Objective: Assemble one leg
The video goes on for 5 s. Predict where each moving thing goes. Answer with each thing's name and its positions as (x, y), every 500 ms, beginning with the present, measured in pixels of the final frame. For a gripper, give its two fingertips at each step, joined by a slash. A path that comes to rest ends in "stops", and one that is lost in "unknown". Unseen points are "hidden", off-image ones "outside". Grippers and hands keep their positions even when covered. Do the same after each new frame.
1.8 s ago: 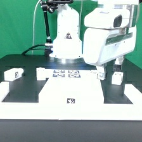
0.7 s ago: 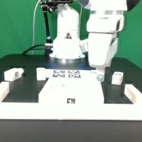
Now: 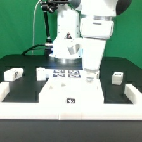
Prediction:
white square tabletop: (72, 91) (72, 91) (72, 91) (72, 91) (72, 91) (75, 91) (86, 92) (97, 94) (104, 95) stops
gripper: (90, 81)/(91, 74) (79, 80)/(80, 74) (79, 87)/(80, 80) (78, 89)/(79, 82) (79, 86)/(79, 84) (79, 85)/(79, 85) (89, 86)/(89, 86) (94, 87)/(94, 87) (103, 90)/(102, 89) (104, 93)/(100, 86) (104, 93)/(100, 86)

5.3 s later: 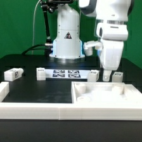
gripper: (105, 84)/(102, 77) (106, 73)/(105, 68) (104, 71)/(115, 69) (105, 72)/(122, 70) (108, 71)/(128, 69) (108, 71)/(129, 70) (106, 71)/(127, 70) (106, 70)/(125, 70) (107, 71)/(127, 72) (106, 76)/(125, 77) (106, 77)/(122, 78)

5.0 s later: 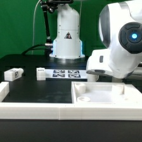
white table leg: (118, 78) (114, 78) (114, 69) (114, 58) (114, 58) (117, 56) (119, 57) (121, 58) (124, 67) (130, 78) (131, 82)
gripper: (106, 77)/(122, 78) (110, 77)/(118, 78) (109, 69)/(118, 69) (109, 56)/(118, 56) (109, 57)/(118, 57) (113, 52)/(123, 51) (113, 53)/(124, 52) (114, 52)/(126, 51) (118, 61)/(130, 60) (124, 71)/(135, 70) (125, 76)/(136, 75)

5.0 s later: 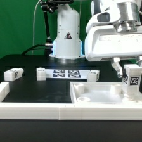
white table leg: (131, 82) (129, 87) (129, 87) (130, 87) (130, 87) (130, 87) (130, 87) (130, 87) (130, 87) (131, 87) (132, 87)
gripper: (125, 76)/(136, 75) (122, 81)/(133, 80) (122, 81)/(135, 80) (116, 82)/(140, 80) (116, 76)/(141, 74) (118, 67)/outside (115, 74)/(141, 70) (116, 75)/(141, 71) (118, 81)/outside (124, 81)/(140, 79) (126, 81)/(138, 79)

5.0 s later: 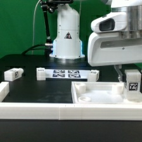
gripper: (126, 81)/(138, 79) (126, 81)/(138, 82) (129, 80)/(139, 83) (117, 80)/outside (117, 81)/outside (120, 82)/outside (121, 82)/outside (126, 81)/(137, 79) (127, 80)/(139, 81) (128, 79)/(139, 82) (122, 79)/outside

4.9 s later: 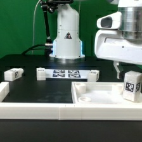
gripper: (124, 79)/outside (117, 81)/outside (120, 83)/outside (123, 84)/outside (126, 85)/outside (130, 84)/(139, 81) (128, 83)/(141, 83) (128, 82)/(140, 85) (124, 82)/outside (122, 83)/outside (123, 83)/outside

